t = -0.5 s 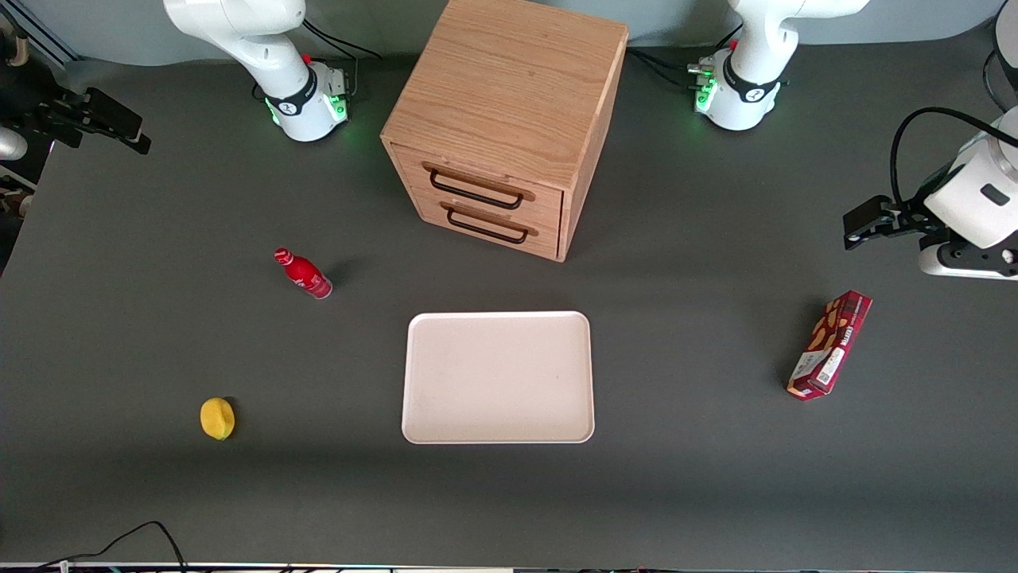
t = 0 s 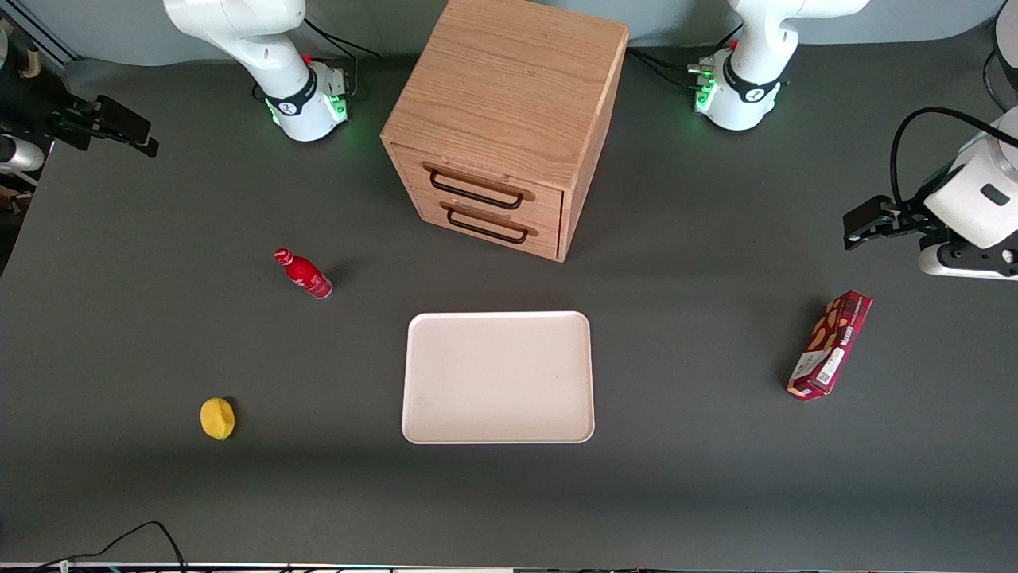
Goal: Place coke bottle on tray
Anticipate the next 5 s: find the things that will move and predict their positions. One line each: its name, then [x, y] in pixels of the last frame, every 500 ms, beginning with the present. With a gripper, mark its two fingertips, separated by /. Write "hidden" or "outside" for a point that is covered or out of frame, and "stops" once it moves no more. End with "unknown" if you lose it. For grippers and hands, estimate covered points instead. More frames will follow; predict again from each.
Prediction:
red coke bottle: [304, 274] [304, 274] [304, 274] [304, 274] [304, 275] [340, 309] [381, 347] [422, 385] [425, 394] [425, 402] [425, 403]
left gripper: [154, 154]/[150, 129] [219, 201]/[219, 180] [284, 248]/[288, 232] [303, 263]/[308, 249] [297, 261]/[301, 247] [332, 300]/[337, 287] [373, 345]/[378, 332] [414, 389]/[419, 378] [417, 391]/[423, 380] [418, 390]/[425, 379] [290, 233]/[299, 208]

